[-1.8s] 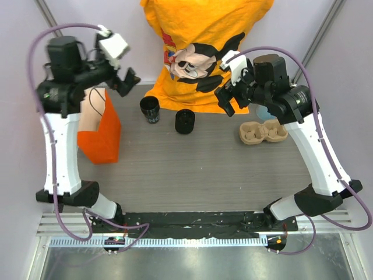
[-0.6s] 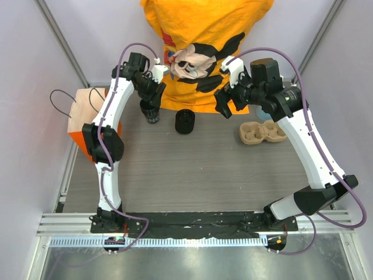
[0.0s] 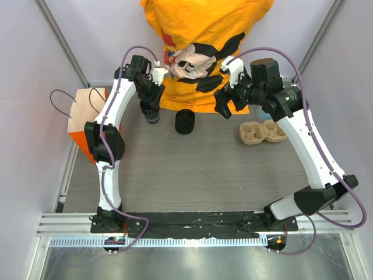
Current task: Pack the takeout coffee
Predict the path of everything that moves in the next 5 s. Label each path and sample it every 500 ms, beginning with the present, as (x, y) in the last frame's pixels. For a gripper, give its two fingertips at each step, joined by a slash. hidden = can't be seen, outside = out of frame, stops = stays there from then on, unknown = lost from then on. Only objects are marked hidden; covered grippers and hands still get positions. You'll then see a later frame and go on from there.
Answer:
black coffee cup: (150, 109) (150, 109) (150, 109) (150, 109) (150, 109) (150, 109) (150, 109) (149, 108) (148, 108) (147, 106) (146, 102)
robot's left gripper: (152, 103)/(158, 107) (152, 105)/(158, 109) (153, 106)/(158, 109) (153, 107)/(157, 109) (153, 107)/(157, 110) (153, 107)/(157, 109) (154, 106)/(156, 108) (155, 107)/(155, 107) (154, 106)/(154, 106) (153, 104)/(153, 104) (151, 100)/(151, 100)

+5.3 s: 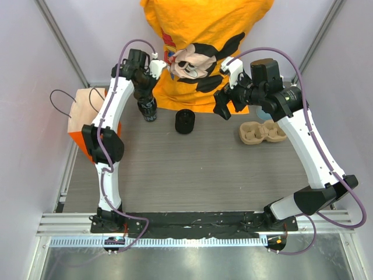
black coffee cup: (145, 99) (142, 86) (152, 83) (182, 111) (201, 129) (210, 138) (213, 139) stops
robot's left gripper: (150, 95)/(151, 96) (147, 86)/(148, 86) (155, 83)/(155, 84) (185, 111)/(185, 111) (204, 131)/(204, 132) (214, 141)/(214, 142) (217, 142)/(217, 143) (217, 144)/(217, 146) (216, 130)/(221, 147) (185, 94)/(197, 111) (188, 114)/(196, 125)
robot's right gripper: (215, 110)/(230, 94) (215, 110)/(230, 94) (218, 104)/(235, 89) (251, 87)/(274, 77) (277, 84)/(304, 79) (278, 85)/(304, 80) (277, 86)/(302, 81) (275, 86)/(301, 81) stops

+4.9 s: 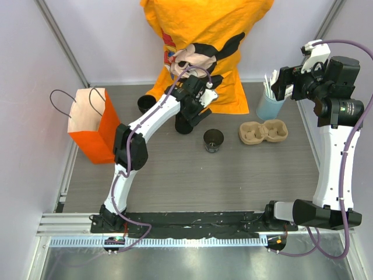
robot's left gripper: (188, 113)/(196, 124) (189, 116)/(196, 124) (188, 118)/(194, 126) (188, 118)/(193, 125) (189, 120)/(193, 125) (190, 121)/(192, 124) (189, 122)/(191, 125) (189, 119)/(192, 123) stops

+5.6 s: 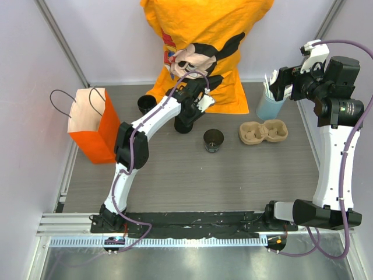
black cup lid: (184, 117) (182, 118) (182, 116) (182, 110) (179, 99) (180, 84) (187, 77) (193, 78) (197, 83) stops
robot's left gripper: (186, 122)/(189, 126) (187, 123)/(188, 125) (188, 122)/(189, 123) (188, 117)/(189, 118) (186, 103)/(187, 104) (188, 86)/(188, 86) (189, 73)/(189, 73) (192, 77)/(192, 76) (197, 82)/(197, 82) stops
robot's right gripper: (272, 87)/(296, 81) (272, 87)/(296, 81) (271, 87)/(296, 81) (271, 87)/(295, 81) (260, 91)/(280, 83) (234, 94)/(242, 84) (213, 82)/(214, 76) (202, 87)/(202, 80) (199, 90)/(199, 84) stops

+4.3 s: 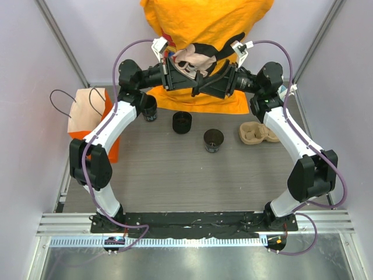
black cup lid: (197, 83) (198, 83) (197, 83) (197, 82) (198, 83) (211, 113) (221, 139) (217, 140) (214, 138) stops
robot's left gripper: (197, 83)/(197, 83) (197, 83)/(197, 83) (198, 82)/(198, 82) (198, 83)/(197, 83) (161, 68)/(161, 65) (162, 81)/(172, 80) (164, 123)/(177, 122) (152, 111)/(165, 109) stops
robot's right gripper: (199, 90)/(199, 85) (200, 88)/(200, 85) (199, 87)/(199, 86) (197, 86)/(197, 86) (200, 84)/(200, 84) (214, 116)/(214, 116) (225, 145)/(225, 145) (220, 147)/(220, 146) (214, 142)/(214, 141) stops

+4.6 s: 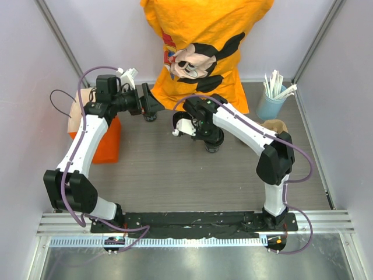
robot's left gripper: (151, 109)/(164, 107) (150, 109)/(163, 107) (150, 109)/(163, 107) (150, 109)/(163, 107) (150, 109)/(163, 107) (150, 109)/(163, 107) (151, 109)/(163, 107) (151, 109)/(163, 107) (151, 109)/(163, 107) (158, 113)/(171, 112) (190, 128)/(204, 131)
robot's right gripper: (214, 141)/(214, 141) (215, 140)/(215, 140) (214, 142)/(214, 142) (214, 142)/(214, 142) (214, 143)/(214, 142) (214, 143)/(214, 142) (214, 143)/(214, 142) (214, 145)/(214, 142) (211, 142)/(212, 135) (219, 128)/(227, 111) (235, 131)/(249, 119)

